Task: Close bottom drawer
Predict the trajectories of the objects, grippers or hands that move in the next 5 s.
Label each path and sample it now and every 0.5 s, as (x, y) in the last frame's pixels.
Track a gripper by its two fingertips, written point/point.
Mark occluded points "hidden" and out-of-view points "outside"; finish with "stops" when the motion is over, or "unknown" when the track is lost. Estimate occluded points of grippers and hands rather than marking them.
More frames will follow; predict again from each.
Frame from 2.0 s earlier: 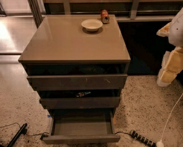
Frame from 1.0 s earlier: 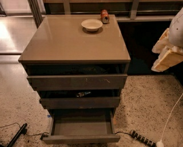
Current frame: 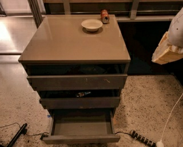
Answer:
robot gripper with yellow fingers: (153, 58)/(154, 61) (149, 73)/(150, 75) (145, 90)/(146, 93) (140, 106)/(142, 108) (138, 116)/(139, 118) (135, 122)/(137, 125) (131, 134)/(133, 136) outside outside (123, 146)/(124, 146) (121, 142)/(123, 144)

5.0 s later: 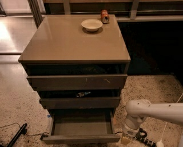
robot gripper with yellow fingers: (121, 142)/(123, 144) (121, 142)/(123, 144) (122, 143)/(124, 145) (123, 146)/(124, 146) (121, 146)/(123, 146) (118, 146)/(120, 146) (114, 146)/(116, 146) (114, 146)/(115, 146) (113, 146)/(114, 146) (110, 145)/(112, 146) (108, 144)/(109, 145)

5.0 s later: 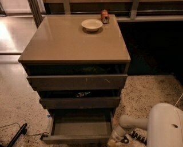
dark gray bottom drawer: (82, 126) (82, 126) (82, 123) (82, 122) (82, 122) (82, 122) (82, 122) (82, 121) (82, 119) stops
robot gripper with yellow fingers: (108, 144)/(109, 145) (107, 141)/(108, 143) (105, 136)/(106, 137) (104, 131)/(105, 132) (104, 129)/(105, 131) (106, 136)/(107, 138) (106, 139)/(107, 140) (104, 136)/(105, 137) (101, 130)/(102, 131) (100, 125)/(101, 127) (100, 128)/(101, 129)

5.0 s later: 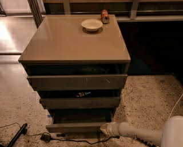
dark gray bottom drawer: (82, 119) (82, 119) (82, 119) (82, 117) (82, 115) (82, 114) (82, 114) (82, 114) (82, 113) stops
robot gripper with yellow fingers: (100, 128)/(101, 129) (101, 130)/(102, 131) (101, 132)/(102, 134) (97, 126)/(98, 128) (95, 120)/(96, 121) (95, 119)/(96, 121) (94, 120)/(95, 121) (95, 122)/(96, 123) (94, 120)/(95, 122) (91, 117)/(92, 118) (88, 113)/(89, 114)

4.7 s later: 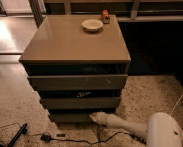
robot gripper with yellow fingers: (90, 115)/(90, 116) (87, 112)/(88, 113) (88, 113)/(89, 114) (90, 116)/(91, 117) (93, 120)/(94, 121) (93, 119)/(94, 120) (92, 117)/(93, 118) (93, 117)/(94, 118) (98, 122)/(99, 123) (106, 129)/(106, 130) (110, 133)/(111, 134)

